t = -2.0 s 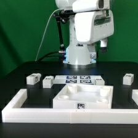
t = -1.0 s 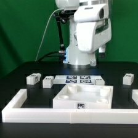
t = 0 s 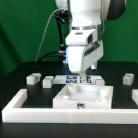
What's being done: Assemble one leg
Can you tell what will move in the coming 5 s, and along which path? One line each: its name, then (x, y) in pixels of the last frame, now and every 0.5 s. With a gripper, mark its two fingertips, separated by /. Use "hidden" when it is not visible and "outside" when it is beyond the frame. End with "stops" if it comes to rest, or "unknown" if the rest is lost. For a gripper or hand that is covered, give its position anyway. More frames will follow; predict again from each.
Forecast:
white square tabletop: (85, 97) (84, 97) (84, 97) (80, 98) (79, 98) (86, 99) (88, 99) (104, 100) (111, 100) stops
gripper: (86, 81)/(93, 75) (87, 92)/(92, 85) (86, 95)/(91, 88) (88, 92)/(89, 91) (88, 92)/(88, 91) (87, 92)/(87, 91) (87, 93)/(87, 92) (102, 93)/(101, 92) (107, 94)/(107, 94) (107, 96)/(106, 92) (108, 98)/(105, 90)

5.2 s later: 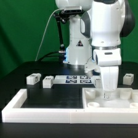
gripper: (108, 98)/(105, 90) (107, 78)/(106, 73) (103, 79)/(109, 73) (102, 77)/(119, 74) (105, 76)/(123, 75) (112, 74)/(130, 74) (112, 73)/(129, 74) (115, 69)/(132, 70) (115, 73)/(132, 75) (119, 76)/(135, 78) (122, 77)/(132, 78)

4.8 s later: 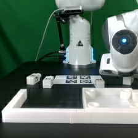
white table leg with tags: (128, 79) (126, 79) (125, 77) (122, 67) (121, 65) (123, 63) (127, 63) (128, 62) (131, 65) (135, 69) (137, 72)
gripper: (119, 77)/(135, 78) (123, 77)/(131, 78) (123, 77)/(130, 78) (119, 63)/(127, 63) (120, 66)/(127, 66) (119, 60)/(127, 60) (122, 61)/(130, 60) (123, 60)/(132, 59) (124, 64)/(133, 62) (132, 69)/outside (130, 68)/outside

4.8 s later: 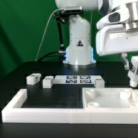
white table leg with tags: (137, 71) (137, 73) (137, 85) (137, 92) (137, 92) (137, 93) (137, 93) (137, 93) (137, 93) (134, 92) (133, 91)
gripper: (131, 69)/outside (132, 71)/outside (133, 82)/outside (132, 90)/outside (132, 90)/outside (126, 91)/outside (125, 91)/outside (128, 85)/outside (122, 89)/outside (127, 89)/outside (135, 88)/(136, 88)

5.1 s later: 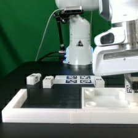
white table leg with tags: (133, 91) (132, 91) (132, 91) (131, 91) (132, 91) (134, 92) (135, 94) (134, 94) (134, 94) (135, 94) (136, 94)
gripper: (136, 89)/(136, 89) (137, 89)/(137, 89) (126, 88)/outside (121, 89)/outside (124, 90)/outside (129, 90)/outside (129, 91)/outside (133, 91)/outside (136, 90)/outside (132, 90)/outside (128, 90)/outside

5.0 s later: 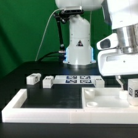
gripper: (128, 90)/outside (122, 91)/outside (125, 91)/outside (129, 91)/outside (130, 91)/outside (132, 91)/outside (135, 91)/(137, 92) (130, 90)/outside (129, 92)/outside (126, 91)/outside (133, 91)/outside

